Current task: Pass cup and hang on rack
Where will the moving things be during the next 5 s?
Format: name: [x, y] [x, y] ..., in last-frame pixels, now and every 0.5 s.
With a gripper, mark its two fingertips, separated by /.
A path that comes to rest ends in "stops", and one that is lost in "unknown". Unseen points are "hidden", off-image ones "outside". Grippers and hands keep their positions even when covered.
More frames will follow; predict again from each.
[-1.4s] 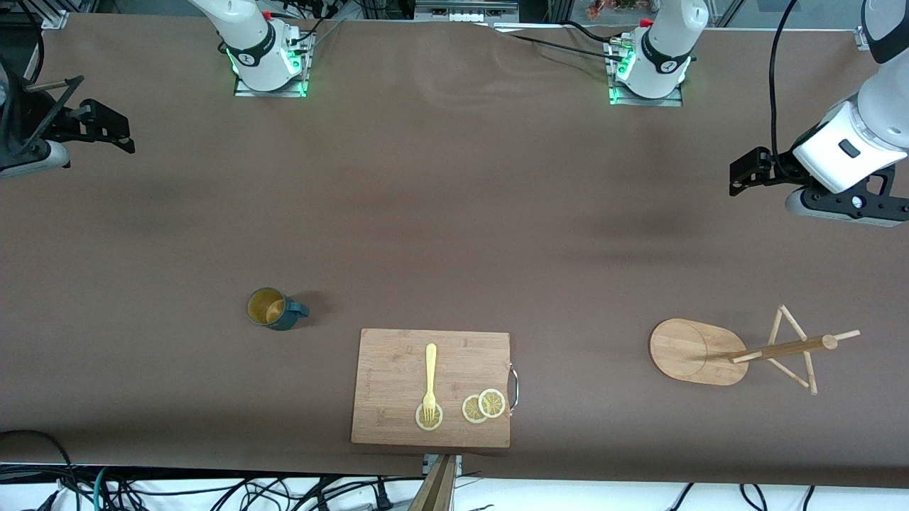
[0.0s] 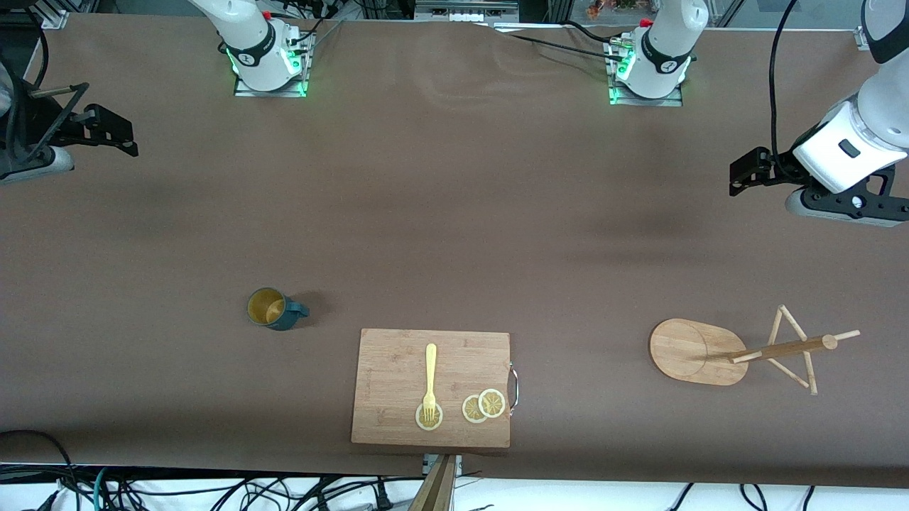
teal mug with yellow interior: [276, 309] [276, 309] [276, 309] [276, 309] [276, 309] [276, 309] [276, 309] [276, 309] [280, 309] [292, 308] [352, 294]
robot's left gripper: [733, 190]/[790, 198] [733, 190]/[790, 198] [733, 190]/[790, 198] [733, 190]/[790, 198] [733, 190]/[790, 198] [733, 190]/[790, 198] [733, 190]/[790, 198] [732, 190]/[790, 198] [730, 180]/[786, 188] [729, 175]/[785, 183] [721, 172]/[777, 181]
robot's right gripper: [75, 164]/[133, 152] [76, 164]/[134, 152] [80, 166]/[138, 153] [124, 209]/[176, 199] [172, 263]/[217, 253] [205, 288]/[246, 280] [219, 308]/[258, 302] [236, 310]/[263, 306] [249, 309]/[266, 307] [260, 308]/[262, 308] [323, 297]/[325, 297]

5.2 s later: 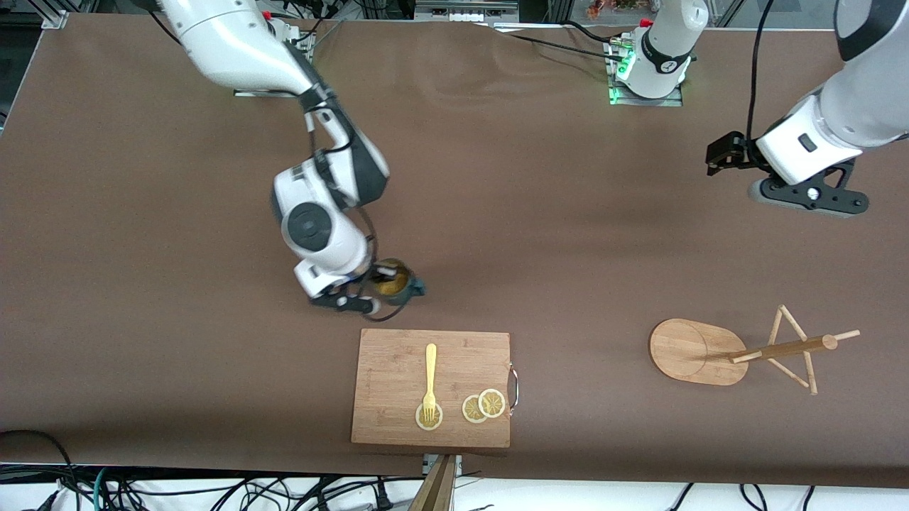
teal mug with yellow interior: [396, 282] [459, 248] [510, 221] stops
robot's left gripper: [712, 170]/[767, 180] [684, 170]/[737, 184] [690, 174]/[744, 188] [688, 186]/[739, 202] [688, 176]/[729, 206] [656, 181]/[674, 222] [605, 191]/[608, 233] [569, 194]/[570, 233] [552, 205]/[553, 240] [541, 204]/[538, 237] [528, 217]/[527, 225]
robot's right gripper: [373, 279]/[375, 279] [447, 238]/[449, 238] [492, 213]/[494, 213] [500, 213]/[504, 214] [491, 209]/[514, 213] [428, 212]/[469, 225] [309, 228]/[356, 243] [207, 214]/[258, 222] [142, 194]/[194, 196] [122, 194]/[174, 192] [105, 179]/[158, 176]

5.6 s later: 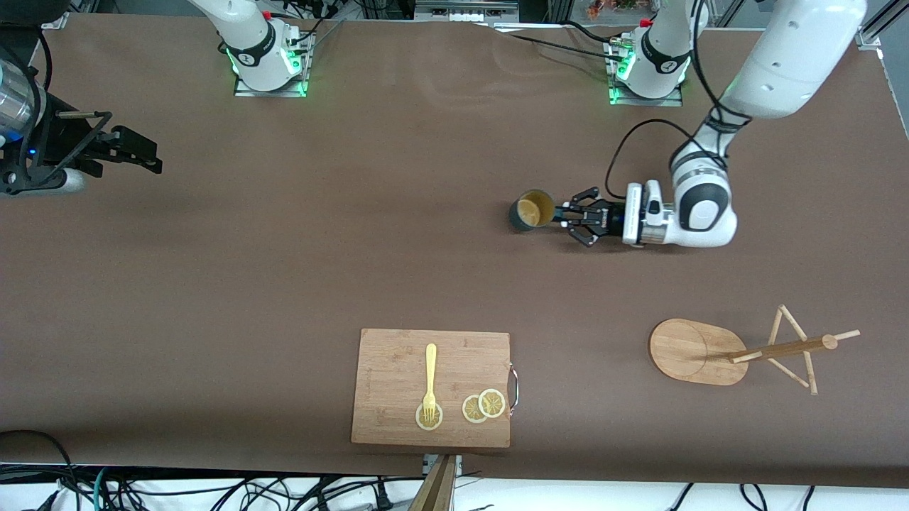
teal mug with yellow interior: [533, 212] [609, 211] [680, 218] [727, 241] [745, 265] [762, 290] [771, 305] [772, 313] stops
robot's left gripper: [550, 210]/[549, 219] [635, 194]/[633, 204] [708, 212]/[707, 219] [752, 232]/[749, 236] [775, 258]/[771, 258] [787, 289]/[782, 287] [800, 301]/[795, 299] [808, 303]/[802, 300] [825, 304]/[806, 293] [818, 278]/[841, 272] [794, 250]/[847, 257]

